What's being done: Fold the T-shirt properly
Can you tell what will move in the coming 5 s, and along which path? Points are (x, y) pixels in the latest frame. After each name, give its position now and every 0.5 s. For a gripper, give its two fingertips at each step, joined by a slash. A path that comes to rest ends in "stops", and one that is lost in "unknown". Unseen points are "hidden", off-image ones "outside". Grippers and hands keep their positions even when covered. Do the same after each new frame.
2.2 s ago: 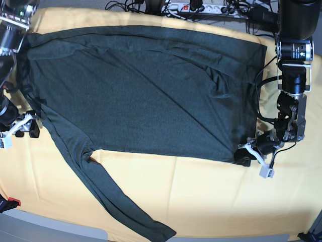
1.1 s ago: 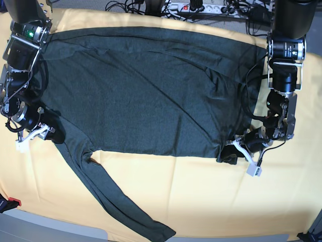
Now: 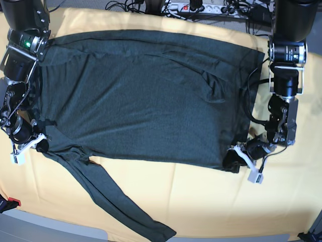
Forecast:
dark green long-sleeve T-shirt: (136, 105) (135, 113) (134, 110) (134, 106) (134, 103) (133, 100) (132, 95) (132, 92) stops
robot's left gripper: (230, 171)/(229, 171) (226, 171)/(226, 171) (222, 163)/(222, 163) (228, 160)/(228, 160) (237, 159)/(237, 159) (237, 160)/(237, 160) (241, 140)/(241, 139) (240, 122)/(239, 122) (240, 116)/(240, 115) (246, 119)/(236, 111) (247, 123)/(237, 114)
robot's right gripper: (46, 155)/(45, 154) (57, 152)/(56, 152) (52, 146)/(51, 147) (46, 140)/(45, 141) (45, 143)/(44, 143) (45, 137)/(44, 137) (40, 123)/(39, 124) (41, 116)/(40, 116) (41, 109)/(41, 109) (38, 123)/(24, 129) (49, 131)/(33, 133)

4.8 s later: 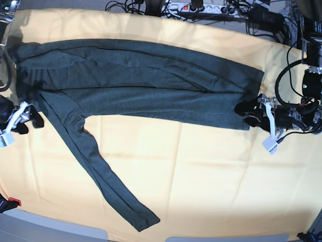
robot's left gripper: (247, 123)/(237, 114) (247, 123)/(237, 114) (245, 117)/(236, 109) (244, 115)/(234, 107) (244, 116)/(234, 108) (244, 116)/(234, 108) (244, 116)/(234, 108) (244, 116)/(234, 107) (243, 116)/(234, 108) (242, 113)/(233, 105) (242, 113)/(233, 104)
robot's right gripper: (43, 130)/(29, 135) (53, 140)/(37, 138) (76, 146)/(65, 143) (73, 148)/(73, 147) (73, 139)/(72, 140) (87, 98)/(86, 99) (90, 81)/(89, 82) (76, 103)/(62, 118) (91, 134)/(76, 139) (101, 153)/(91, 150) (117, 148)/(117, 148)

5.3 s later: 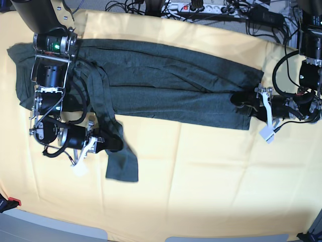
robot's left gripper: (242, 113)/(233, 104) (241, 115)/(232, 106) (241, 115)/(232, 106) (241, 115)/(232, 106) (241, 114)/(232, 106) (252, 125)/(242, 117) (269, 138)/(259, 131) (269, 138)/(259, 132) (268, 138)/(258, 132) stops
robot's right gripper: (122, 149)/(121, 149) (129, 129)/(129, 130) (153, 95)/(152, 96) (170, 92)/(170, 94) (174, 97)/(167, 114) (108, 125)/(107, 125) (41, 113)/(40, 113) (37, 106)/(25, 105) (38, 104)/(29, 102) (43, 107)/(33, 105) (37, 106)/(36, 105)

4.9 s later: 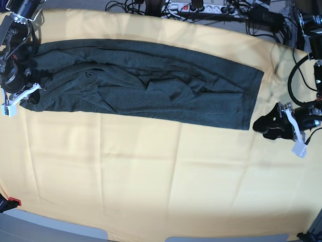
robot's left gripper: (266, 138)/(256, 132) (266, 138)/(256, 132) (266, 138)/(256, 132) (266, 138)/(257, 132) (289, 138)/(279, 135) (287, 127)/(277, 126) (278, 108)/(267, 109) (252, 108)/(241, 106) (233, 101)/(230, 100) (252, 110)/(251, 110) (247, 113)/(246, 113)
robot's right gripper: (37, 107)/(36, 107) (40, 99)/(40, 99) (36, 101)/(24, 100) (28, 109)/(17, 109) (54, 92)/(53, 92) (57, 84)/(57, 84) stops

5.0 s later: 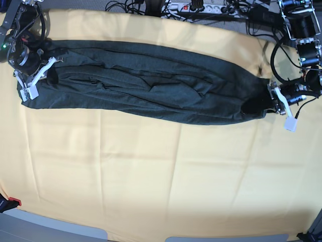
dark green long-sleeve T-shirt: (139, 81) (127, 80) (110, 79) (101, 78) stops
robot's left gripper: (247, 113)/(246, 113) (215, 114)/(214, 113) (156, 111)/(155, 109) (120, 111)/(117, 104) (113, 104)/(112, 104) (155, 128)/(155, 128) (142, 95)/(142, 95) (154, 103)/(154, 102) (146, 110)/(146, 109) (148, 92)/(148, 92) (126, 82)/(126, 82)

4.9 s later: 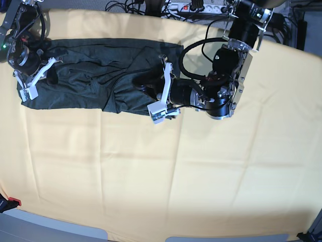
robot's left gripper: (135, 86)/(134, 86) (150, 102)/(150, 102) (147, 91)/(147, 91) (137, 84)/(137, 84) (148, 93)/(148, 93) (128, 70)/(128, 70) (121, 83)/(121, 83) (120, 70)/(119, 70) (107, 78)/(106, 77) (145, 83)/(145, 83) (142, 83)/(142, 82)
robot's right gripper: (57, 84)/(56, 85) (57, 84)/(56, 84) (57, 84)/(56, 84) (57, 84)/(56, 84) (57, 84)/(56, 84) (57, 84)/(56, 84) (57, 84)/(56, 84) (57, 84)/(56, 84) (57, 84)/(56, 84) (57, 84)/(56, 84) (59, 90)/(47, 92)

